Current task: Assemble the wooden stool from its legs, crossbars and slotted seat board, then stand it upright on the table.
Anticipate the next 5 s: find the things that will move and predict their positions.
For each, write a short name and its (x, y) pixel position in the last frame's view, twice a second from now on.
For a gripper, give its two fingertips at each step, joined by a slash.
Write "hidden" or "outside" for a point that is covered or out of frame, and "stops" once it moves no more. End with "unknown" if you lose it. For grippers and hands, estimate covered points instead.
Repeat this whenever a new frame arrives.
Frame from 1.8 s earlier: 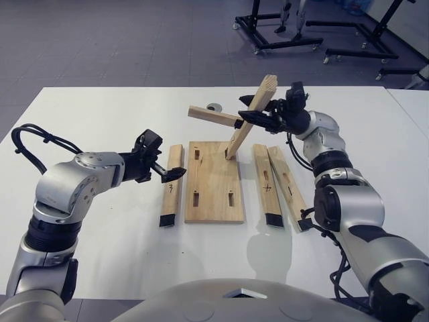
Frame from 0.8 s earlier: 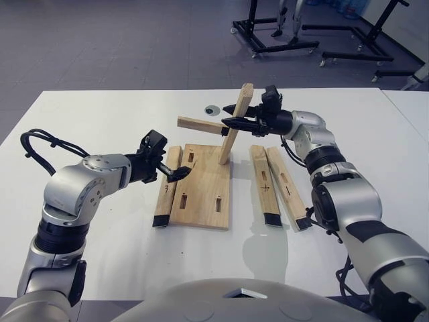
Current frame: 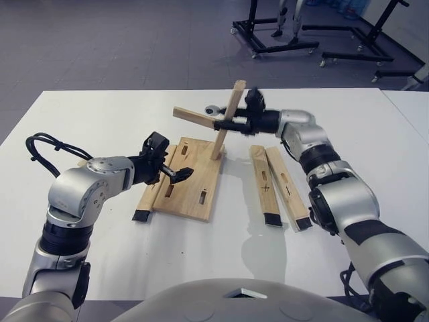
slotted wooden seat board: (191, 179) (192, 177) (192, 177) (195, 178) (199, 180) stops
wooden leg marked 1: (288, 188) (290, 188) (290, 188) (290, 188) (290, 188) (290, 188) (290, 188) (291, 186) (295, 183) (321, 75) (282, 5)
left gripper: (194, 170)/(168, 154) (192, 171)/(167, 155) (166, 163)/(143, 130) (169, 173)/(150, 140) (173, 183)/(158, 150) (164, 178)/(144, 148) (151, 166)/(122, 144) (135, 149)/(95, 136) (111, 130)/(64, 123) (98, 49)/(49, 47) outside
right gripper: (213, 124)/(219, 111) (224, 148)/(232, 134) (283, 94)/(308, 84) (281, 96)/(307, 91) (280, 98)/(306, 99) (276, 148)/(303, 150) (277, 185)/(304, 186) (282, 197)/(307, 195) (289, 194)/(308, 190) (315, 77)/(329, 75) (279, 0)/(290, 0)

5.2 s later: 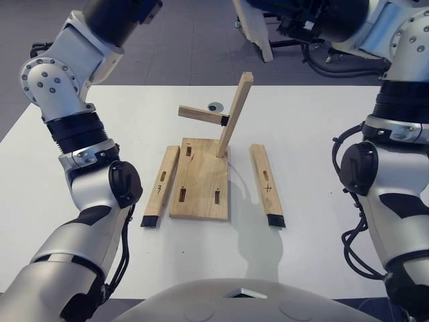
wooden leg marked 1: (245, 5) (230, 22) (227, 26) (227, 30) (226, 34) (218, 39) (194, 39) (175, 40) (164, 42) (152, 44) (151, 45)
left gripper: outside outside outside outside outside outside (170, 0)/(156, 0) (165, 0)/(150, 0) (156, 0)/(141, 0) (147, 0)/(133, 0) (149, 0)/(136, 0)
right gripper: (245, 0)/(255, 0) (218, 21)/(231, 12) (214, 25)/(227, 15) (214, 28)/(227, 17) (215, 31)/(227, 19) (226, 24)/(244, 15) (322, 13)/(339, 5) (335, 58)/(348, 42) (260, 140)/(268, 113) (184, 221)/(188, 184) (227, 219)/(225, 182)

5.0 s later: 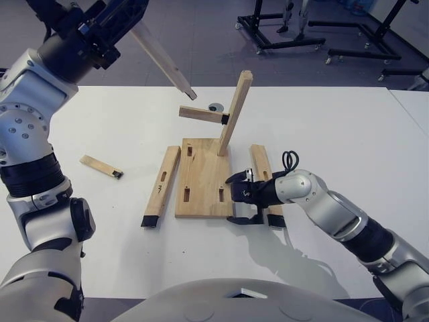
slotted wooden seat board: (204, 178) (204, 178) (212, 176) (220, 174) (227, 180) stops
short wooden crossbar: (204, 115) (203, 115) (206, 114) (209, 113) (211, 117) stops
wooden leg marked 1: (151, 45) (147, 42) (146, 44) (145, 47) (130, 41) (88, 69) (136, 96) (164, 104) (176, 107) (177, 112) (178, 113)
left gripper: (149, 0)/(136, 0) (141, 0)/(129, 0) (145, 0)/(132, 0) (149, 0)/(136, 0) (130, 0)/(118, 0) (100, 43)/(86, 45) (150, 78)/(143, 77) (181, 90)/(175, 85) (194, 98)/(188, 90) (194, 102)/(188, 95) (195, 103)/(189, 96)
right gripper: (227, 219)/(225, 182) (206, 211)/(204, 168) (221, 220)/(216, 180) (235, 229)/(227, 191) (232, 203)/(229, 164) (242, 161)/(251, 126) (240, 142)/(253, 109) (235, 143)/(248, 112) (228, 148)/(241, 118) (224, 153)/(236, 123) (222, 155)/(234, 125)

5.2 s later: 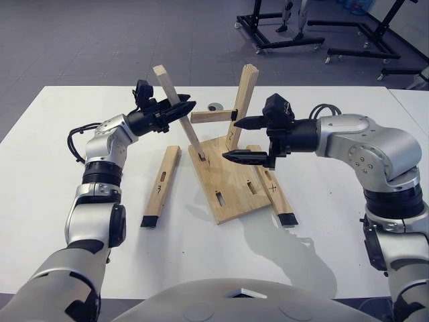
wooden leg marked 1: (180, 113) (183, 114) (182, 118) (181, 121) (184, 119) (186, 116) (189, 116) (190, 117) (191, 118) stops
left gripper: (196, 103)/(190, 96) (200, 105)/(194, 99) (198, 109)/(193, 103) (197, 112)/(192, 106) (200, 113)/(195, 106) (203, 114)/(198, 105) (207, 116)/(201, 106) (209, 118)/(202, 107) (210, 119)/(203, 109) stops
right gripper: (222, 155)/(233, 125) (219, 157)/(231, 126) (218, 158)/(229, 127) (218, 159)/(228, 128) (216, 158)/(228, 127) (215, 158)/(227, 127) (213, 156)/(226, 125) (210, 152)/(223, 120) (206, 127)/(223, 97) (203, 87)/(225, 61) (199, 73)/(213, 56)

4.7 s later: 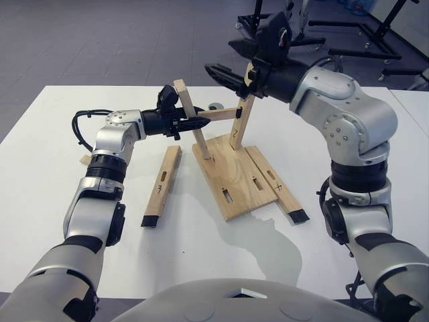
wooden leg marked 2: (246, 105) (247, 105) (247, 106) (248, 106) (249, 106) (252, 106) (256, 106) stops
short wooden crossbar: (219, 115) (219, 115) (221, 118) (221, 118) (222, 118) (224, 119) (228, 119) stops
wooden leg marked 3: (162, 187) (162, 187) (162, 187) (162, 187) (162, 187) (162, 187) (163, 187) (163, 187) (163, 187) (153, 191) (150, 192)
wooden leg marked 1: (192, 119) (193, 120) (193, 120) (193, 120) (195, 120) (198, 119) (202, 120) stops
left gripper: (210, 121)/(204, 111) (211, 121)/(205, 111) (212, 121)/(206, 112) (212, 121)/(206, 112) (213, 121)/(207, 112) (216, 121)/(211, 111) (221, 122)/(215, 112) (219, 125)/(212, 116) (221, 127)/(215, 117) (212, 155)/(201, 142) (96, 107)/(51, 103)
right gripper: (204, 66)/(228, 43) (200, 82)/(210, 67) (208, 101)/(217, 88) (205, 77)/(215, 63) (211, 102)/(221, 91) (211, 98)/(221, 87) (208, 61)/(220, 50) (211, 61)/(223, 49) (212, 60)/(224, 49) (213, 60)/(225, 49) outside

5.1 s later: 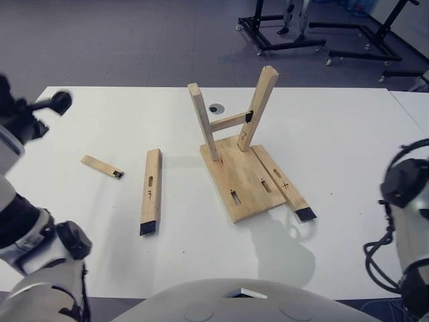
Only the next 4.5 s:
short wooden crossbar: (101, 168) hidden hidden hidden (79, 151) hidden hidden (228, 1) (235, 9) (238, 43)
left gripper: (68, 93)/(15, 92) (116, 156)/(82, 161) (108, 163)/(88, 171) (100, 165)/(90, 170) (89, 153)/(81, 158) outside outside (234, 0)/(223, 0) (241, 10)/(228, 8) (244, 49)/(231, 39)

